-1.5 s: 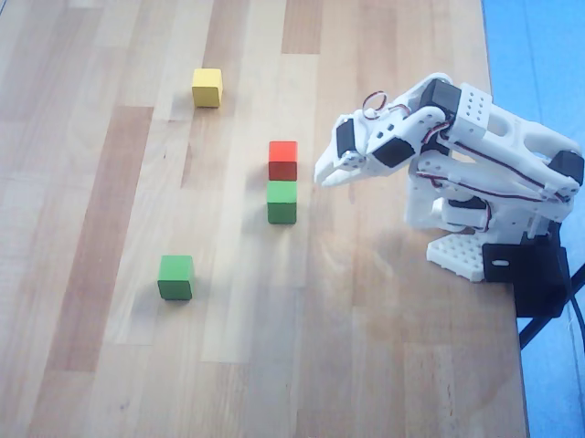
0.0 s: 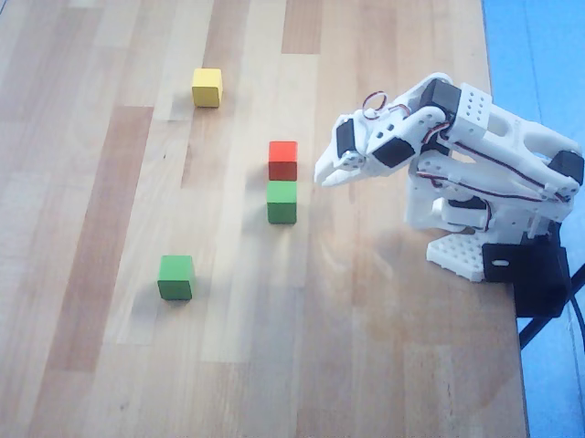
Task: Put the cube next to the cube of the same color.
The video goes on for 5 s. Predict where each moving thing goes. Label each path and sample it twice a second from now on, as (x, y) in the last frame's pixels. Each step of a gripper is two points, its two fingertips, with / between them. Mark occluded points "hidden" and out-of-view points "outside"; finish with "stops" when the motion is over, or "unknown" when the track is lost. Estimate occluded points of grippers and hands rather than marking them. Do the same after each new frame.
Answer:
green cube: (282, 202) (282, 202) (282, 202) (282, 202) (282, 202) (282, 202) (282, 202) (282, 202) (284, 198) (256, 190) (228, 202)
white robot gripper: (316, 181)/(323, 185) (316, 181)/(323, 185) (316, 181)/(323, 185) (316, 181)/(323, 185) (309, 150)/(320, 151) (257, 144)/(307, 149) (240, 173)/(308, 178) (247, 201)/(309, 201) (263, 204)/(306, 203) (235, 194)/(276, 197) (205, 207)/(246, 211)

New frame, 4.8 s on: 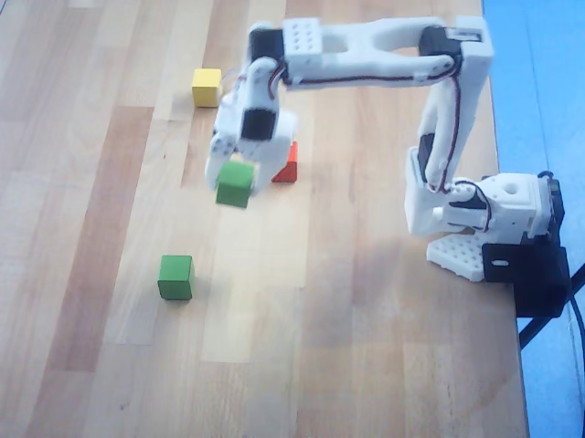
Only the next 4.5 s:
green cube: (235, 184) (217, 229) (205, 244) (195, 228) (187, 234) (188, 239) stops
white robot gripper: (212, 187)/(253, 193) (195, 236)/(236, 238) (184, 253)/(223, 251) (175, 234)/(213, 236) (166, 238)/(205, 242) (156, 240)/(211, 246) (204, 175)/(245, 186) (264, 146)/(283, 157) (307, 186)/(312, 190) (309, 187)/(314, 191)

